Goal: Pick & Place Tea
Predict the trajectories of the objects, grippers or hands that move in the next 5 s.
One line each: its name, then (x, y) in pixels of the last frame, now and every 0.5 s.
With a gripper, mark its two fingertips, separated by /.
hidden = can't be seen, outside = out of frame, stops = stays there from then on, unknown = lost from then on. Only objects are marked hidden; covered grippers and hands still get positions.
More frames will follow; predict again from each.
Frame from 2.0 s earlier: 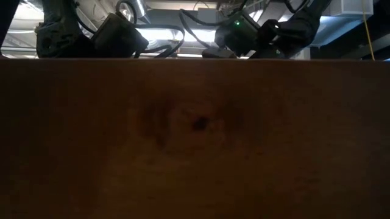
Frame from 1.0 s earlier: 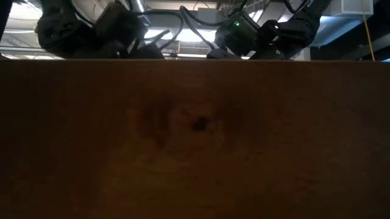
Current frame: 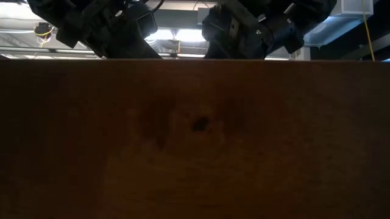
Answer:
white and orange tea packet: hidden hidden hidden hidden (154, 34) (133, 40) (134, 77) (134, 92) (135, 92) hidden hidden
left gripper: (180, 82)/(161, 88) (169, 84)/(151, 90) (156, 85)/(141, 91) (158, 64)/(144, 71) (155, 22)/(140, 29) (136, 26)/(133, 29) (126, 65)/(133, 66) (119, 79)/(130, 77) (121, 80)/(132, 78) (129, 80)/(146, 70) (131, 0)/(125, 33)
right gripper: (190, 84)/(196, 86) (174, 76)/(180, 79) (168, 72)/(176, 77) (199, 75)/(215, 81) (243, 83)/(264, 87) (248, 84)/(269, 88) stops

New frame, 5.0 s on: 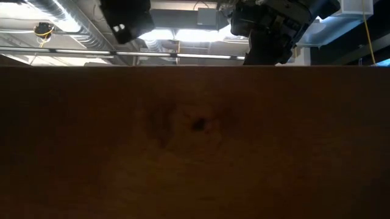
left gripper: (131, 0)/(125, 33) (146, 52)/(133, 71) (160, 97)/(142, 103) (166, 113)/(151, 113) (169, 116)/(154, 116) (174, 116)/(158, 116) stops
right gripper: (247, 84)/(269, 88) (239, 91)/(258, 95) (231, 100)/(249, 103) (229, 114)/(244, 114) (229, 117)/(243, 117) (219, 117)/(233, 117) (214, 117)/(229, 117) stops

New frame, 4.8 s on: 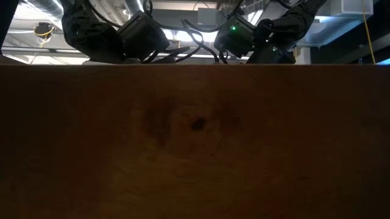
white and orange tea packet: hidden hidden hidden hidden hidden hidden hidden hidden hidden (196, 58) (167, 23)
left gripper: (174, 116)/(158, 116) (174, 116)/(158, 116) (174, 116)/(158, 116) (174, 115)/(161, 115) (174, 115)/(164, 115) (174, 114)/(168, 114) (174, 114)/(168, 114) (174, 114)/(168, 114) (174, 111)/(168, 112) (171, 87)/(155, 92) (154, 86)/(136, 91)
right gripper: (214, 117)/(229, 117) (214, 117)/(229, 117) (213, 117)/(227, 117) (214, 117)/(228, 117) (218, 117)/(231, 117) (222, 117)/(235, 117) (219, 116)/(228, 116) (215, 115)/(221, 115) (210, 111)/(216, 112) (205, 61)/(218, 65) (188, 17)/(201, 19)

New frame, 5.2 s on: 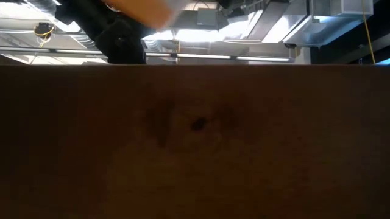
wooden tea box: (194, 142) (194, 142) (208, 141) (213, 141) stops
white and orange tea packet: (152, 5) (131, 35) hidden hidden hidden hidden hidden hidden hidden hidden hidden
left gripper: (146, 88)/(128, 92) (143, 86)/(125, 91) (142, 86)/(124, 90) (144, 84)/(126, 89) (155, 77)/(134, 81) (182, 61)/(150, 65) (193, 86)/(169, 91) (197, 102)/(179, 105) (208, 109)/(191, 111) (229, 112)/(214, 113) (241, 116)/(229, 117)
right gripper: (180, 0)/(192, 0) (163, 7)/(180, 12) (163, 36)/(206, 37) (188, 54)/(231, 46) (235, 52)/(263, 45) (254, 65)/(283, 73) (271, 89)/(292, 93) (272, 99)/(292, 101) (276, 117)/(291, 117) (271, 120)/(286, 120) (271, 120)/(286, 120)

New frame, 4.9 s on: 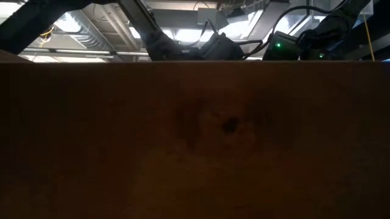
left gripper: (241, 116)/(229, 117) (242, 116)/(230, 117) (242, 116)/(229, 117) (240, 115)/(229, 117) (239, 114)/(230, 116) (238, 114)/(231, 116) (237, 115)/(232, 116) (237, 115)/(232, 116) (236, 116)/(232, 117) (236, 116)/(232, 117) (246, 110)/(239, 112)
right gripper: (271, 120)/(286, 120) (272, 121)/(287, 121) (273, 122)/(288, 122) (273, 122)/(288, 122) (273, 122)/(288, 122) (273, 122)/(288, 122) (274, 121)/(287, 121) (275, 121)/(285, 121) (276, 118)/(283, 118) (277, 116)/(283, 116) (272, 107)/(278, 108)

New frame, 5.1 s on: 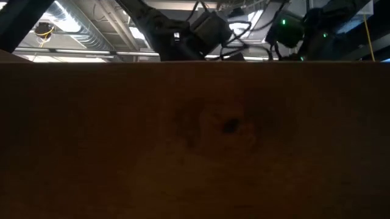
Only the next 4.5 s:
peach passion fruit tea packet: hidden hidden (235, 15) (250, 7) (261, 37) (265, 50) hidden hidden hidden hidden
left gripper: (249, 108)/(241, 111) (233, 90)/(218, 96) (210, 79)/(190, 87) (195, 78)/(174, 86) (192, 79)/(171, 86) (192, 79)/(171, 86) (192, 79)/(171, 86) (192, 79)/(171, 86) (192, 79)/(171, 86) (203, 78)/(181, 86)
right gripper: (271, 105)/(277, 106) (255, 64)/(263, 67) (242, 22)/(252, 28) (256, 3)/(254, 5) (272, 29)/(264, 26) (275, 34)/(266, 31) (271, 47)/(249, 30) (268, 61)/(249, 32) (256, 63)/(278, 60) (248, 90)/(268, 93)

